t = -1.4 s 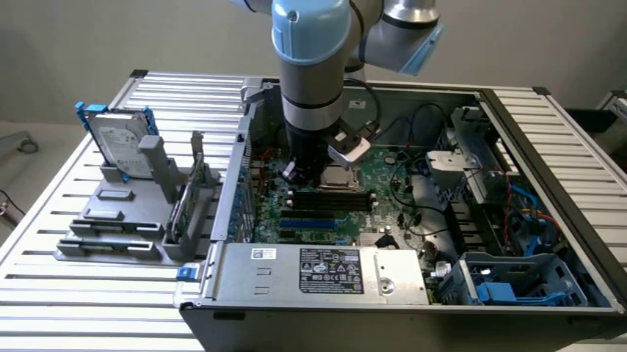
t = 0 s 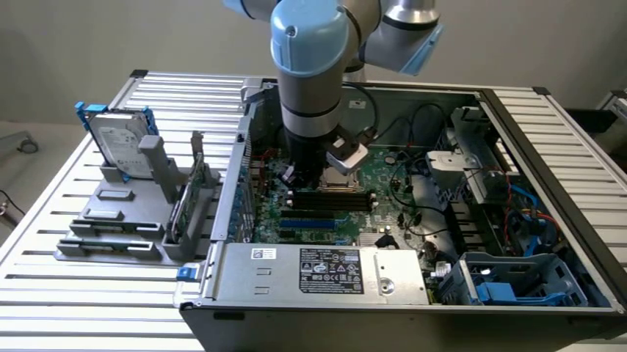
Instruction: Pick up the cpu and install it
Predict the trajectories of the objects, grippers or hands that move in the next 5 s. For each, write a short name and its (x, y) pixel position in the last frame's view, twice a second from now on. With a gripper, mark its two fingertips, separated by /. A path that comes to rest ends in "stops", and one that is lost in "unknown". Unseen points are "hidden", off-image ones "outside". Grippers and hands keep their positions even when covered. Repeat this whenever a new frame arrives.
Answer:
gripper: (313, 185)/(313, 185) (312, 186)/(313, 186) (312, 186)/(313, 186) (312, 186)/(313, 185) (312, 185)/(313, 185) (313, 182)/(313, 182) (313, 177)/(314, 177) (315, 171)/(315, 171) (318, 163)/(319, 162) (319, 165)/(320, 165) (319, 170)/(320, 170)

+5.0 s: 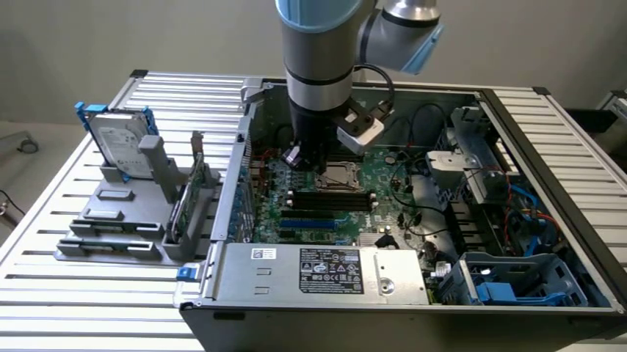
gripper: (319, 170)/(320, 170) (319, 174)/(319, 173) (319, 177)/(319, 176) (317, 178)/(317, 178) stops

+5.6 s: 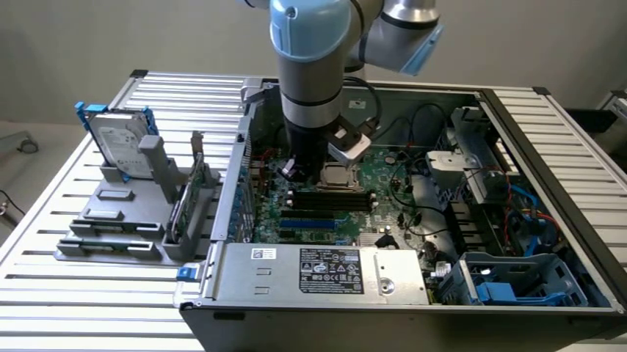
gripper: (314, 180)/(314, 180) (317, 175)/(317, 174) (319, 168)/(319, 168) (320, 170)/(320, 170) (319, 173)/(320, 173) (319, 177)/(319, 177) (318, 180)/(318, 179) (317, 182)/(317, 182) (316, 185)/(316, 185) stops

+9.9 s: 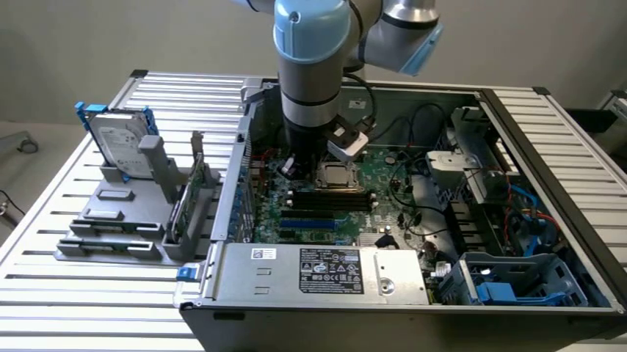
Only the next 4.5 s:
gripper: (310, 179)/(310, 178) (309, 175)/(309, 175) (308, 172)/(308, 172) (307, 166)/(307, 166) (306, 161)/(307, 160) (305, 158)/(306, 158) (304, 159)/(305, 159) (303, 161)/(304, 160) stops

